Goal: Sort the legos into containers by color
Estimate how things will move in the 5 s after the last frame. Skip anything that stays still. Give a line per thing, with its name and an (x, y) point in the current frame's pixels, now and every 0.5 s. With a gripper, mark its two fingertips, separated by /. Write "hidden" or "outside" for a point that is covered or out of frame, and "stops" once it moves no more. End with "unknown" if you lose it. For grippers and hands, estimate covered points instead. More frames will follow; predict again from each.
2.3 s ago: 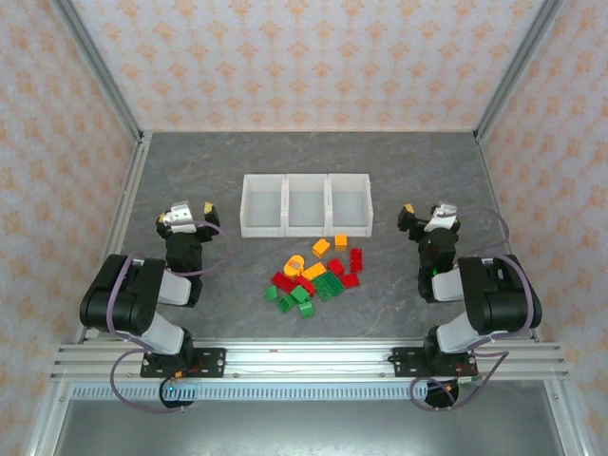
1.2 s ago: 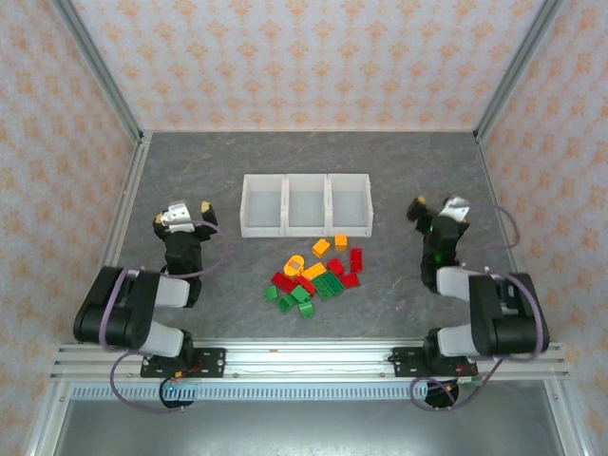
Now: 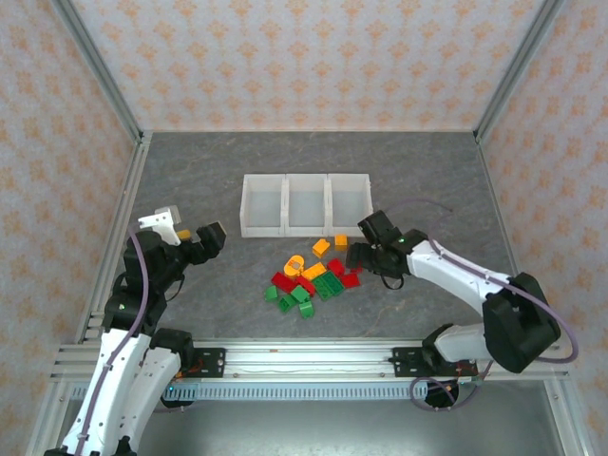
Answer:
long red brick: (355, 259) (355, 259) (358, 259) (356, 246) (350, 223) (347, 214) (347, 214) (347, 215) hidden (347, 215) (347, 215)
robot's left gripper: (189, 232)/(219, 224) (186, 234)/(216, 227) (182, 234)/(212, 226) (176, 233)/(206, 225) (178, 233)/(208, 225) (178, 233)/(208, 225) (175, 232)/(205, 225) (173, 232)/(203, 225) (187, 233)/(216, 228) (222, 246)/(250, 248) (235, 251)/(263, 258)
robot's right gripper: (354, 261)/(383, 267) (348, 256)/(372, 259) (350, 259)/(369, 260) (361, 259)/(366, 259) (357, 238)/(362, 239) (346, 202)/(351, 202) (340, 201)/(362, 201) (326, 243)/(353, 243) (324, 260)/(348, 260) (329, 265)/(349, 265) (338, 263)/(347, 263)

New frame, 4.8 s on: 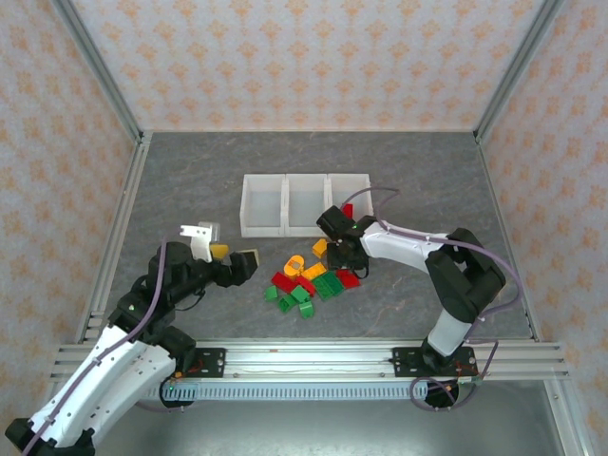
square red brick: (340, 268) (340, 268) hidden (337, 198) stops
medium red brick: (350, 281) (351, 282) (351, 282) (351, 282) (351, 282) hidden hidden hidden hidden hidden (351, 219)
robot's right gripper: (335, 264)/(349, 263) (338, 254)/(346, 253) (343, 190)/(351, 191) (329, 187)/(354, 188) (334, 249)/(361, 234) (357, 299)/(364, 264) (352, 293)/(354, 262) (347, 287)/(348, 266) (348, 286)/(348, 276) (336, 240)/(339, 231) (340, 206)/(350, 196)

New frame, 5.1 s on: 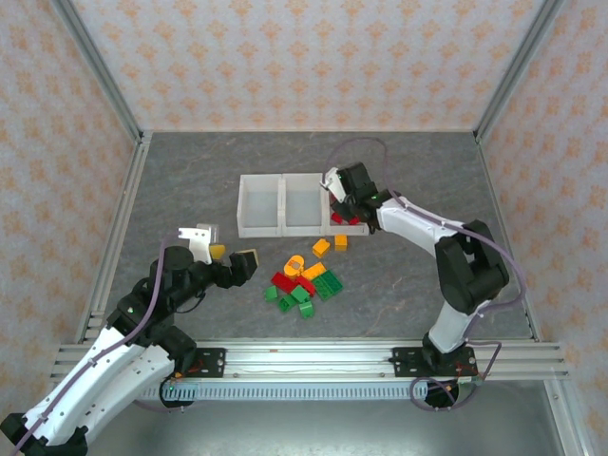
square orange brick: (340, 242) (340, 242) (340, 242) (340, 242) (340, 242) hidden hidden hidden (298, 215) stops
robot's right gripper: (340, 204)/(350, 194) (343, 190)/(366, 179) (344, 217)/(377, 223) (335, 239)/(364, 244) (335, 238)/(357, 241) (344, 241)/(354, 242) (327, 194)/(336, 195) (297, 195)/(307, 195) (288, 203)/(306, 203) (291, 216)/(325, 217) (307, 238)/(335, 242)

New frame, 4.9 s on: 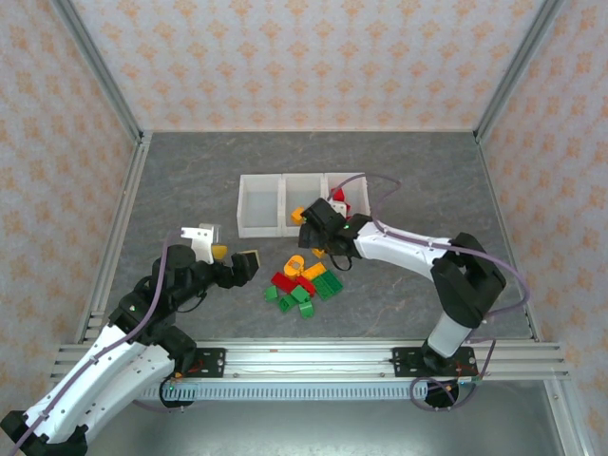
square orange brick: (321, 248) (321, 248) hidden hidden hidden (306, 200) (310, 194) stops
robot's right gripper: (308, 237)/(337, 241) (309, 244)/(333, 247) (316, 244)/(330, 245) (316, 238)/(330, 239) (294, 192)/(307, 191) (292, 190)/(318, 187) (298, 196)/(328, 191) (334, 268)/(353, 262) (345, 296)/(364, 293) (338, 304)/(357, 299) (337, 300)/(355, 295)

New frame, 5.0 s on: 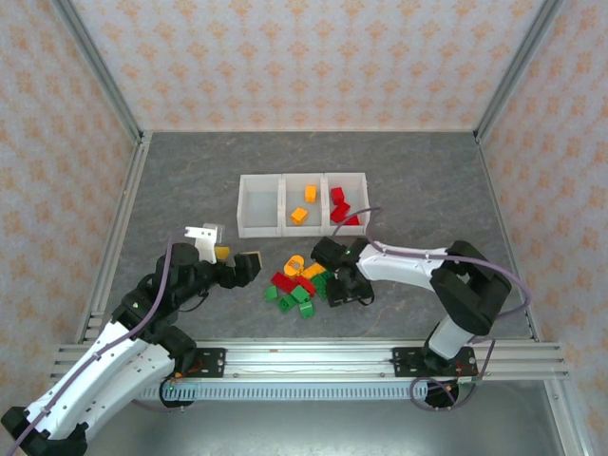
long green brick: (333, 282) (329, 275) (326, 269) hidden hidden hidden (257, 196) stops
long green brick: (321, 287) (312, 275) (304, 265) stops
long orange brick: (313, 271) (308, 259) (304, 249) (304, 248) (303, 247) (303, 247) (303, 247) (303, 247) (303, 247) (303, 247) hidden
robot's left gripper: (230, 250)/(259, 254) (229, 250)/(258, 254) (229, 250)/(258, 254) (229, 250)/(258, 254) (228, 249)/(257, 254) (214, 245)/(242, 248) (211, 246)/(239, 248) (215, 246)/(244, 248) stops
robot's right gripper: (337, 300)/(355, 295) (318, 270)/(336, 266) (318, 265)/(334, 262) (329, 264)/(339, 262) (306, 217)/(315, 216) (262, 189)/(271, 189) (244, 187)/(263, 185) (254, 181)/(288, 178) (295, 236)/(327, 234) (298, 254)/(323, 253) (294, 256)/(314, 254)

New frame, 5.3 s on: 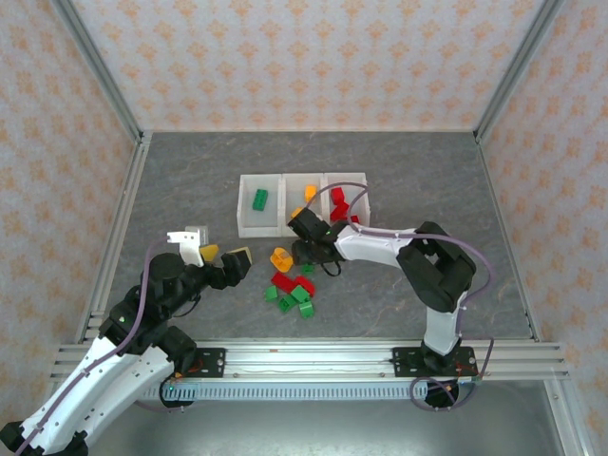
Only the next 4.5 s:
long green brick: (307, 262) hidden hidden hidden (255, 198) (254, 217) stops
robot's left gripper: (218, 247)/(247, 250) (218, 247)/(247, 250) (218, 247)/(247, 250) (218, 247)/(247, 250) (216, 246)/(245, 249) (217, 246)/(247, 248) (233, 260)/(266, 257) (252, 261)/(286, 258) (264, 256)/(292, 254) (267, 259)/(288, 258)
robot's right gripper: (300, 255)/(317, 253) (308, 258)/(319, 256) (287, 220)/(296, 219) (254, 196)/(262, 195) (244, 188)/(257, 188) (246, 186)/(278, 184) (314, 201)/(349, 200) (354, 231)/(387, 230) (350, 255)/(382, 255) (368, 241)/(401, 245)

